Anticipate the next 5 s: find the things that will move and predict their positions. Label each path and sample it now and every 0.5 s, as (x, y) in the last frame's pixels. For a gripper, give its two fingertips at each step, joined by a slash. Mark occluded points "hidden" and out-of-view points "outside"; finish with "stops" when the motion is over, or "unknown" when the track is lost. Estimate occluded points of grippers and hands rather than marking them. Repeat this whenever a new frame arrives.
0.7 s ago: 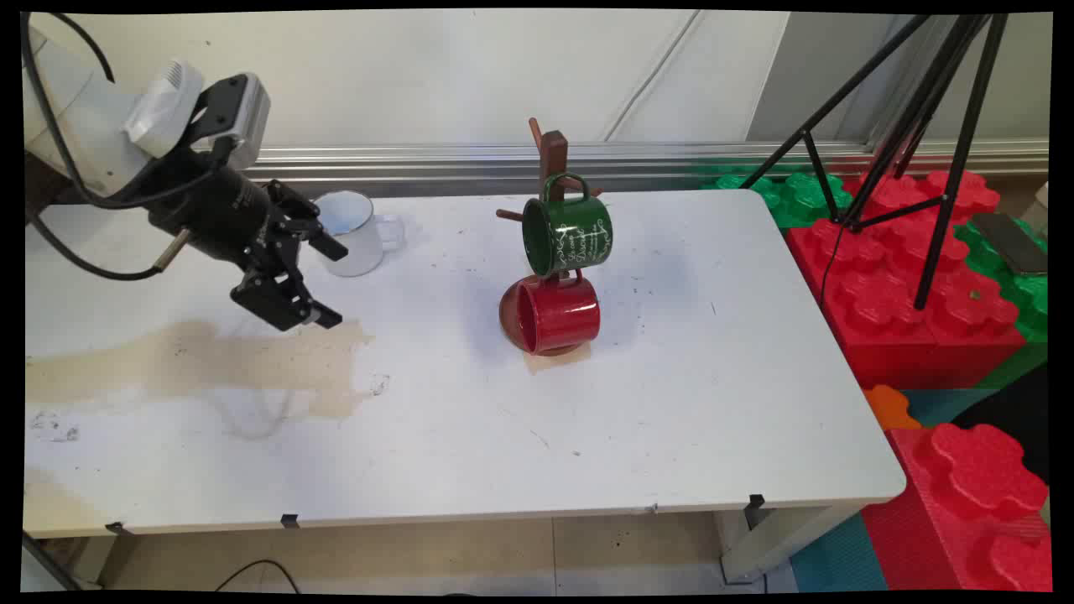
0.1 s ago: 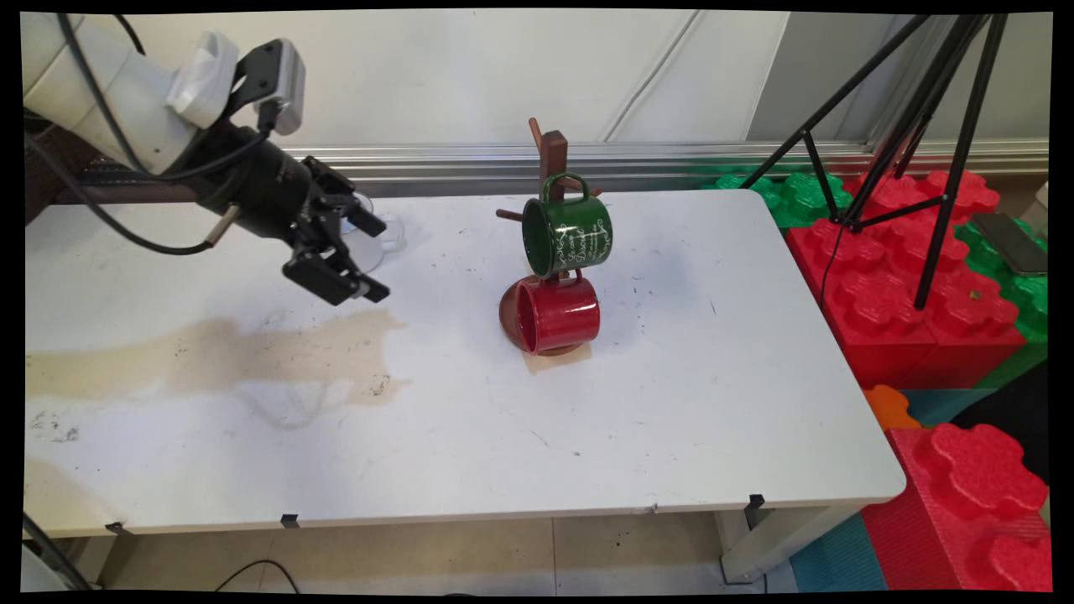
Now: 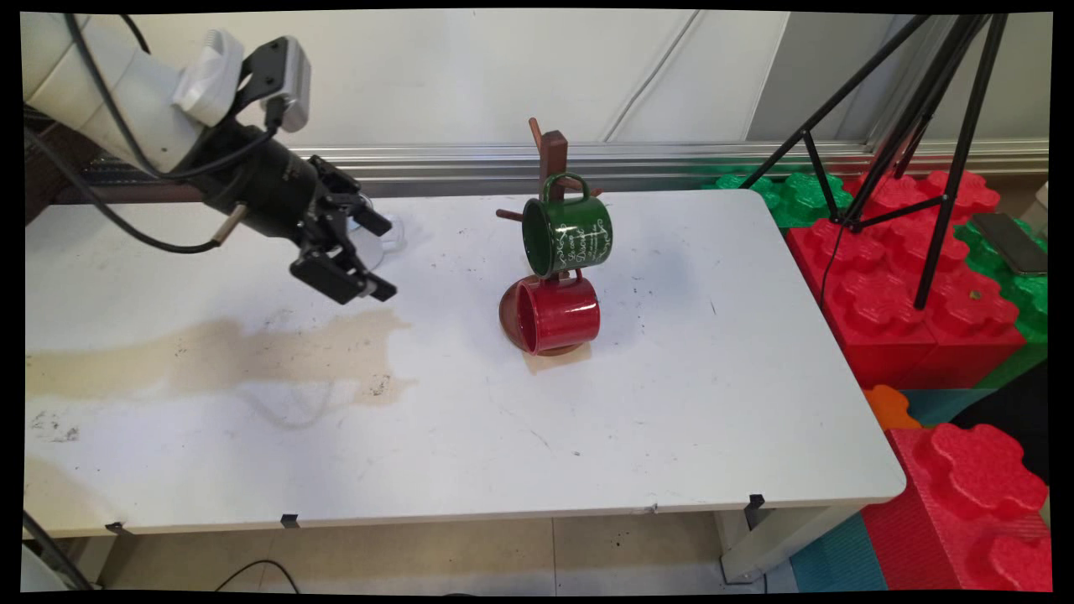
black robot gripper: (394, 292)/(389, 228) (439, 282)/(425, 221) (482, 275)/(462, 219) (521, 272)/(501, 225) (560, 269)/(540, 231) (581, 266)/(560, 233) (598, 264)/(576, 234) (598, 259)/(583, 238) (592, 253)/(585, 243) (589, 259)/(584, 251) (598, 260)/(593, 252)

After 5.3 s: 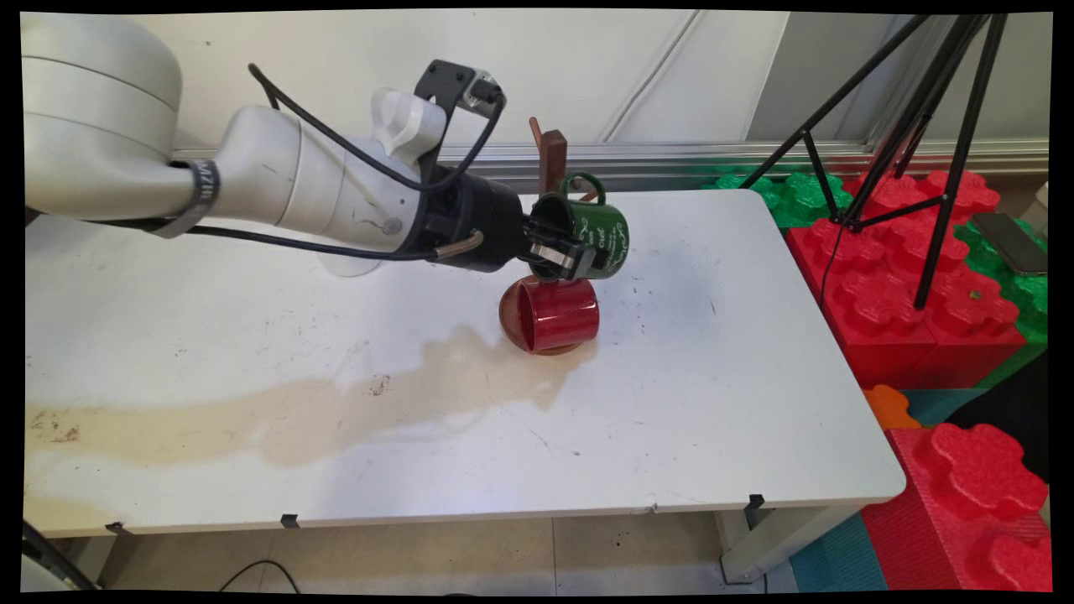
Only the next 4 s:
green mug: (581, 237) (585, 243) (583, 263) (545, 297) (479, 327) (407, 347) (374, 356) (371, 365) (369, 371)
black robot gripper: (604, 260)/(599, 252) (605, 272)/(600, 263) (591, 298)/(588, 289) (542, 337)/(541, 327) (468, 367)/(469, 358) (389, 384)/(391, 376) (355, 388)/(358, 380) (354, 392)/(357, 385) (354, 396)/(357, 390)

